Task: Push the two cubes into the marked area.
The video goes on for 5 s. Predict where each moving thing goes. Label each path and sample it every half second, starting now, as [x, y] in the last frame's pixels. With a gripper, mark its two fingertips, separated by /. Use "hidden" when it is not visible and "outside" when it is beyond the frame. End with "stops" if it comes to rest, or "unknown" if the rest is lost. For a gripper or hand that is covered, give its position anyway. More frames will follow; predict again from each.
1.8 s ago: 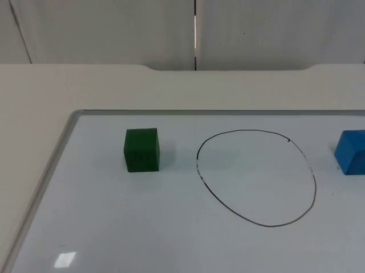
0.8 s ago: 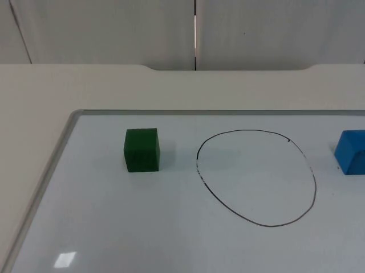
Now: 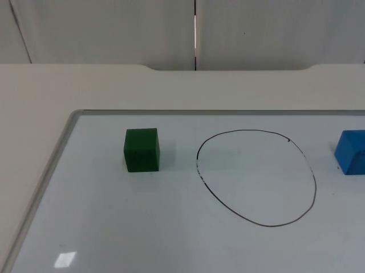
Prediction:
robot's left gripper: outside outside outside outside [17, 76]/[17, 76] [46, 98]/[46, 98] [56, 107]/[56, 107] [72, 112]/[72, 112] [101, 123]/[102, 123] [98, 145]/[98, 145] [104, 158]/[104, 158]

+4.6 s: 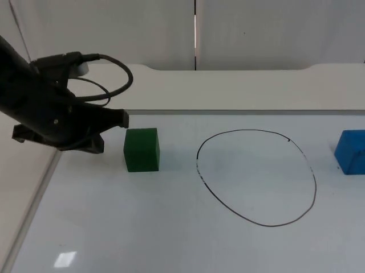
green cube: [142, 150] [142, 150] [142, 150] [146, 150] [151, 150] [158, 150] [162, 151] [167, 152] [171, 153] [179, 155] [191, 156]
robot's left gripper: [101, 147]/[101, 147] [104, 158]/[104, 158] [120, 149]/[120, 149] [132, 150]/[132, 150] [133, 150]/[133, 150] [143, 151]/[143, 151] [144, 151]/[144, 151] [154, 154]/[154, 154] [154, 154]/[154, 154] [165, 158]/[165, 158] [171, 156]/[171, 156]

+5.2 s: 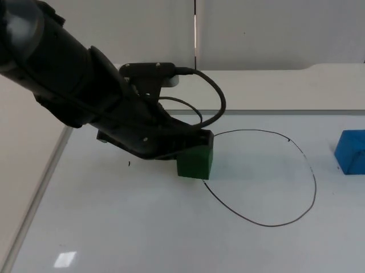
green cube: [195, 156] [196, 156] [209, 156] [225, 156] [229, 156] stops
robot's left gripper: [178, 154]/[178, 154] [178, 162]/[178, 162] [190, 167]/[190, 167] [208, 155]/[208, 155] [209, 156]/[209, 156] [170, 103]/[170, 103] [131, 32]/[131, 32] outside outside outside outside

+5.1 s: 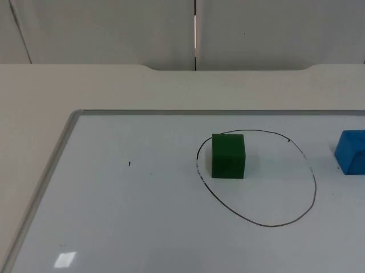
blue cube: [356, 152] [356, 152] [356, 152] [356, 152] [356, 152] [356, 152] [356, 152] [356, 152] [356, 152] [354, 152] [349, 152]

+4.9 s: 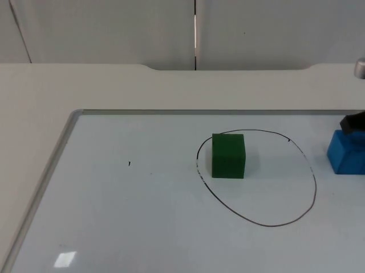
blue cube: [350, 152] [347, 152] [344, 151] [324, 151] [316, 152] [304, 153] [286, 156] [275, 158] stops
robot's right gripper: outside outside outside [363, 146]/[363, 146] [354, 147]/[354, 147] [346, 147]/[346, 147] [331, 148]/[331, 148] [313, 148]/[314, 148] [327, 139]/[327, 139] outside outside

